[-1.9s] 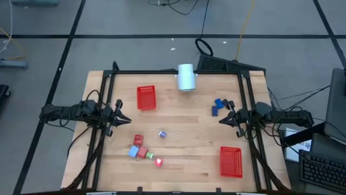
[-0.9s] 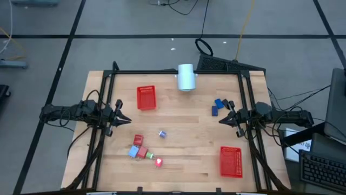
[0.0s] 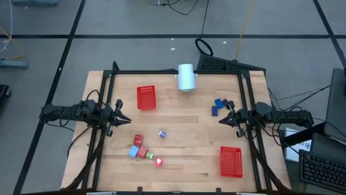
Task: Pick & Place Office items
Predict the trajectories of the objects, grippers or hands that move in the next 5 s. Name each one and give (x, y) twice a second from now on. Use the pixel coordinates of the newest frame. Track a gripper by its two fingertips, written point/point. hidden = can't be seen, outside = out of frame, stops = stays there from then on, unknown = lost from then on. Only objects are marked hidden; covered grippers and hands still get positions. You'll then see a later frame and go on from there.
robot's right gripper: (219, 122)/(219, 122) (219, 122)/(219, 122) (219, 122)/(219, 122) (222, 119)/(222, 119) (221, 111)/(221, 111) (218, 103)/(219, 98) (220, 97)/(227, 92) (223, 102)/(231, 99) (223, 107)/(230, 104) stops

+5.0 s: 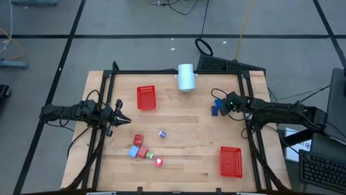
black whiteboard eraser: hidden hidden hidden (212, 105) (209, 116) (214, 133) (225, 149) (228, 154) (230, 161) (229, 166) (228, 169)
robot's right gripper: (224, 108)/(228, 106) (222, 105)/(226, 103) (218, 104)/(221, 102) (211, 107)/(213, 105) (207, 116)/(208, 113) (217, 134)/(217, 130) (229, 155)/(230, 150) (231, 158)/(232, 153) (231, 161)/(232, 155) (228, 158)/(229, 151) (214, 139)/(216, 131)

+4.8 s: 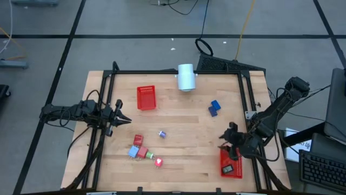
robot's right gripper: (218, 146)/(219, 138) (212, 134)/(214, 126) (214, 107)/(219, 102) (215, 103)/(220, 99) (215, 107)/(220, 103) (212, 108)/(217, 104) (211, 107)/(214, 103) (209, 101)/(209, 100) (209, 103)/(211, 96) (214, 107)/(218, 99) (212, 109)/(216, 101)

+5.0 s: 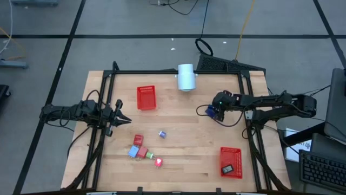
bright blue whiteboard eraser: (212, 108) (212, 109) (212, 109) (212, 109) (212, 109) (212, 109) (212, 106) (212, 110) (205, 122) (211, 140) (219, 152)
robot's right gripper: (212, 109)/(216, 101) (212, 111)/(215, 103) (212, 110)/(215, 105) (213, 109)/(214, 105) (213, 109)/(214, 106) (213, 108)/(214, 107) (213, 106)/(214, 105) (212, 111)/(213, 109) (207, 123)/(207, 121) (214, 144)/(213, 142) (223, 154)/(223, 152)

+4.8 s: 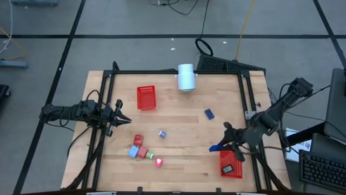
bright blue whiteboard eraser: (215, 148) (224, 158) (228, 155) (228, 155) (227, 156) (227, 158) stops
robot's right gripper: (219, 149)/(218, 147) (228, 160)/(228, 158) (231, 157)/(231, 155) (231, 157)/(232, 155) (229, 158)/(230, 156) (228, 161)/(229, 158) (230, 163)/(231, 160) (227, 165)/(226, 162) (213, 147)/(213, 142) (199, 115)/(201, 111) (207, 98)/(210, 94)

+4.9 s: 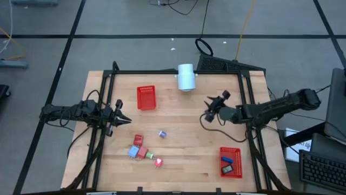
dark blue whiteboard eraser: (209, 114) (209, 114) (209, 114) (209, 114) (209, 114) (209, 114) (209, 114) (209, 114) (209, 114) (210, 119) (211, 129)
robot's right gripper: (204, 100)/(207, 96) (212, 100)/(218, 91) (208, 112)/(214, 103) (208, 115)/(214, 108) (205, 116)/(212, 110) (205, 117)/(212, 111) (206, 116)/(211, 112) (207, 116)/(210, 113) (207, 117)/(210, 113) (207, 120)/(209, 116) (214, 136)/(213, 131)

